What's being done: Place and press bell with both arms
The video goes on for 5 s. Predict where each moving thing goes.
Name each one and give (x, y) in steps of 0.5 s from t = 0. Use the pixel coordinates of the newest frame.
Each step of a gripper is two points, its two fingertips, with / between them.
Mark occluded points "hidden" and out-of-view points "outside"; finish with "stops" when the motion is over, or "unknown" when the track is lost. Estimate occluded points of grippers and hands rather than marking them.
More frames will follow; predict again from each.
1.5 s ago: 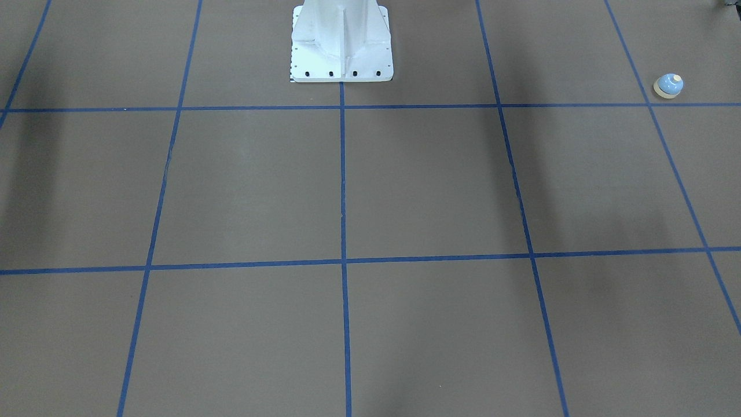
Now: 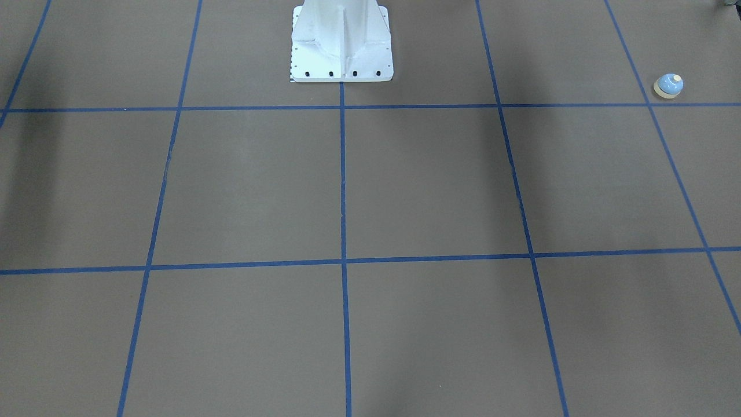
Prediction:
robot's left gripper: outside outside outside/(712, 125) (723, 114)/(687, 107) (710, 92)/(677, 84) (694, 87)/(663, 80) (684, 87)/(653, 82) (689, 88)/(657, 83) (687, 89)/(655, 83) stops

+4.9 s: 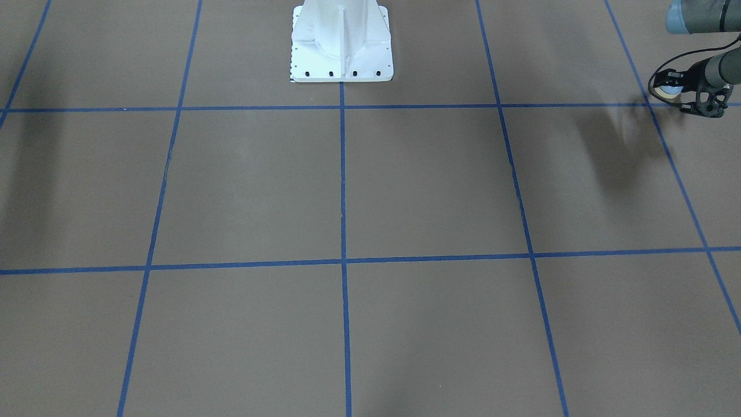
small blue bell: (668, 86) (667, 83) (666, 80) (664, 80) (647, 114) (630, 148) hidden hidden hidden hidden hidden
robot's left gripper: (683, 89)/(655, 83) (680, 88)/(655, 84) (677, 90)/(654, 85) (673, 85)/(650, 78) (662, 105)/(638, 99) (641, 148)/(613, 142) (584, 195)/(553, 193) (485, 215)/(454, 217) (406, 229)/(375, 233) (376, 227)/(347, 231) (368, 225)/(339, 228)

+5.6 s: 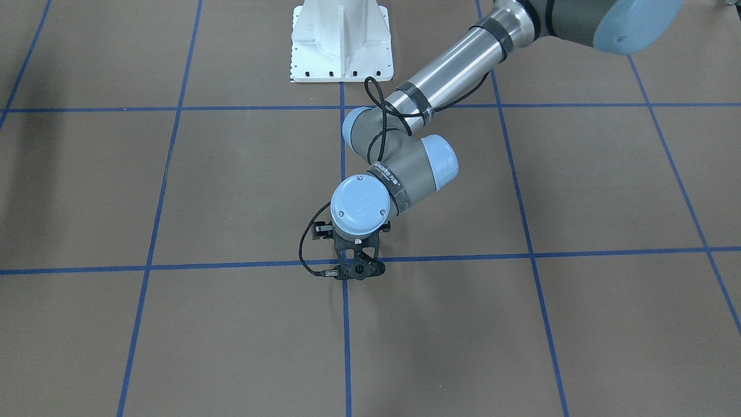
robot's left gripper: (369, 229)/(329, 232) (375, 239)/(332, 243) (459, 250)/(411, 254) (584, 209)/(531, 205) (711, 175)/(655, 164) outside/(739, 140) outside outside stops
robot's right gripper: outside outside outside outside (66, 175)/(14, 192) (177, 181)/(124, 195) (258, 178)/(205, 190) (330, 193)/(282, 201) (359, 216)/(330, 219) (347, 218)/(347, 218) (350, 214)/(350, 214)

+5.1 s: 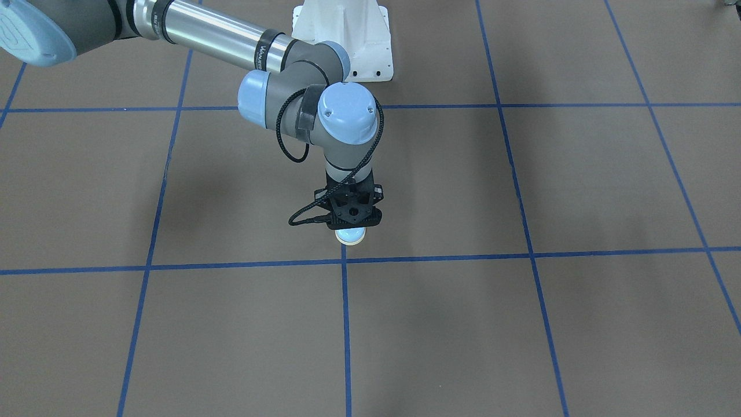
robot's right gripper: (350, 213)/(350, 213) (352, 218)/(352, 218) (353, 218)/(353, 218) (361, 216)/(361, 216) (349, 220)/(323, 222) (245, 234)/(192, 241) (55, 226)/outside outside outside stops

